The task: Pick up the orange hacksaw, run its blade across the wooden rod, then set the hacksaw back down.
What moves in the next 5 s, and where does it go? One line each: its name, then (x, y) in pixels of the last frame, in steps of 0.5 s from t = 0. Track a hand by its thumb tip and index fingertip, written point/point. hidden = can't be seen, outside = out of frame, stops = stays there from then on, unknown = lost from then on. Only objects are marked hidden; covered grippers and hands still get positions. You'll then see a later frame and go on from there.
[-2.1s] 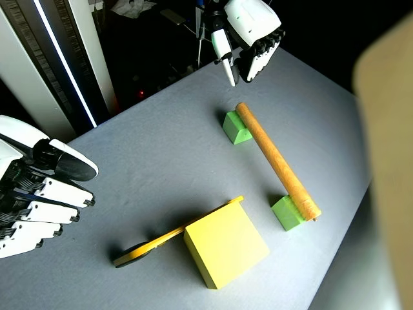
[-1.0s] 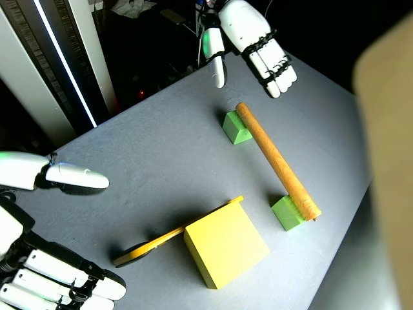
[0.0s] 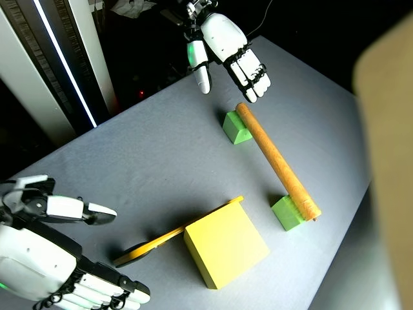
orange hacksaw: (176, 233) (176, 233) (176, 233) (175, 227) (174, 220) (179, 204) (184, 185) (189, 166) (213, 153) (242, 142) (264, 134)
left robot hand: (116, 215)/(149, 294) (132, 229)/(163, 298) (143, 229)/(173, 291) (149, 227)/(168, 267) (154, 225)/(162, 242) (158, 209)/(165, 220) (162, 189)/(171, 198) (166, 169)/(176, 176) (191, 153)/(208, 165) (221, 137)/(248, 156) (245, 125)/(278, 150)
right robot hand: (206, 93)/(252, 101) (197, 95)/(243, 106) (177, 96)/(224, 112) (181, 97)/(227, 112) (185, 98)/(230, 112) (186, 99)/(230, 113) (185, 101)/(230, 114) stops

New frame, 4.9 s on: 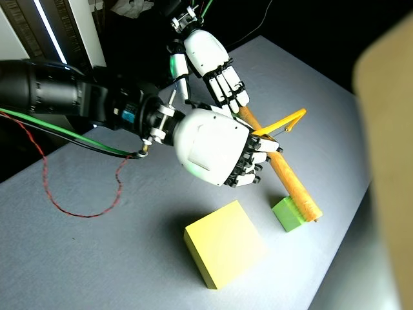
orange hacksaw: (265, 134) (261, 137) (258, 141) (265, 135) (256, 150) (263, 136) (267, 128) (233, 117) (188, 143) (171, 168) (168, 178)
left robot hand: (246, 124)/(279, 149) (242, 131)/(272, 154) (238, 137)/(264, 159) (240, 129)/(273, 152) (235, 143)/(264, 168) (240, 132)/(274, 154) (237, 124)/(271, 145) (214, 115)/(237, 133) (167, 138)/(179, 150) (154, 168)/(163, 178) (148, 179)/(157, 190)

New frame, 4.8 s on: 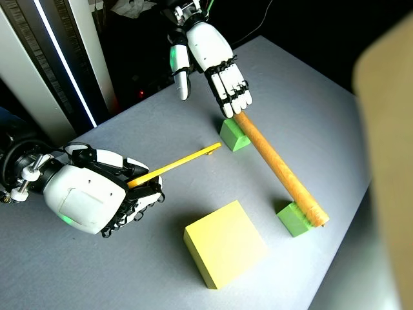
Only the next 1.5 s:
orange hacksaw: (169, 170) (166, 189) (175, 196) (181, 200)
left robot hand: (151, 171)/(160, 181) (145, 191)/(153, 203) (141, 186)/(161, 218) (139, 183)/(166, 227)
right robot hand: (184, 99)/(229, 118) (188, 94)/(237, 114) (184, 88)/(235, 114) (181, 85)/(234, 114)

